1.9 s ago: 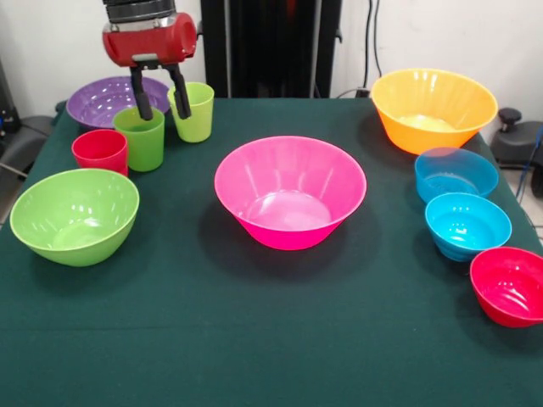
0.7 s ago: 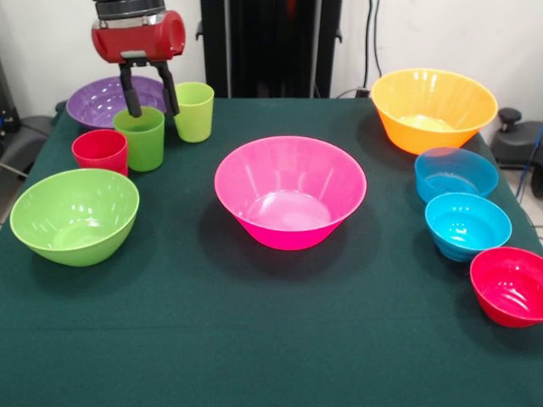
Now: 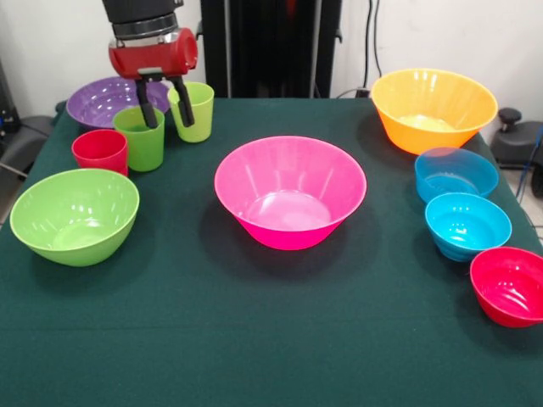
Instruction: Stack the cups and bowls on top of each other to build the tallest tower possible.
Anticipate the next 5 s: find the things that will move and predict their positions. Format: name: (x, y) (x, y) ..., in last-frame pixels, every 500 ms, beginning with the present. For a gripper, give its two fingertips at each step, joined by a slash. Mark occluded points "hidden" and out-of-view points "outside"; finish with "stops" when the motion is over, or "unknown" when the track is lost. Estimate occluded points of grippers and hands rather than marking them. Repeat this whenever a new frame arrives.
gripper: (187, 124)/(160, 126) (173, 123)/(149, 124) (156, 125)/(134, 125) (154, 131)/(132, 131) (154, 131)/(132, 131) (152, 125)/(129, 125) (137, 126)/(115, 125) (124, 133)/(101, 133) (127, 140)/(105, 140) (132, 149)/(109, 149) (141, 155)/(119, 156)

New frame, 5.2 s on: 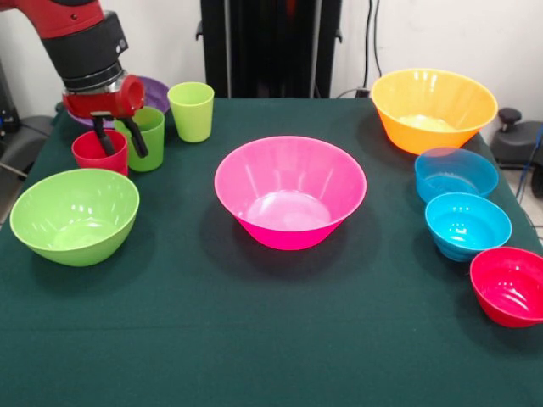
red plastic cup: (103, 155) (103, 155) (103, 155) (103, 155) (103, 155) (103, 156) (103, 158) (100, 158) (97, 158) (92, 159) (91, 158)
gripper: (143, 157)/(121, 157) (143, 158)/(120, 158) (134, 161)/(112, 161) (129, 165)/(107, 165) (141, 170)/(119, 171) (148, 172)/(126, 173) (131, 172)/(128, 172) (130, 171)/(126, 171) (125, 170)/(123, 170) (116, 168)/(116, 168) (115, 167)/(115, 167)

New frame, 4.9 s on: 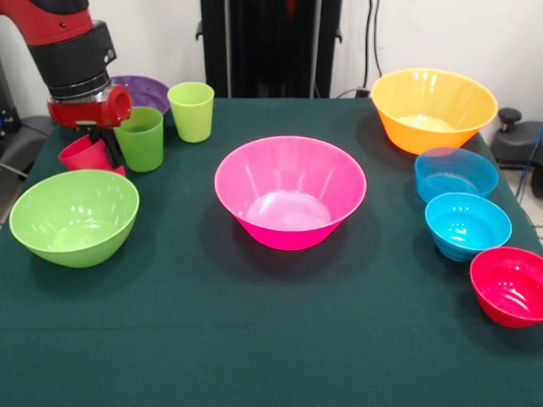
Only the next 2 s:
red plastic cup: (92, 159) (89, 157) (90, 156) (87, 154) (81, 151)
large green bowl: (75, 218) (74, 221) (73, 224) (72, 228) (71, 230)
gripper: (116, 168)/(116, 168) (113, 166)/(113, 166) (115, 165)/(115, 165) (114, 162)/(114, 162) (108, 158)/(108, 158)

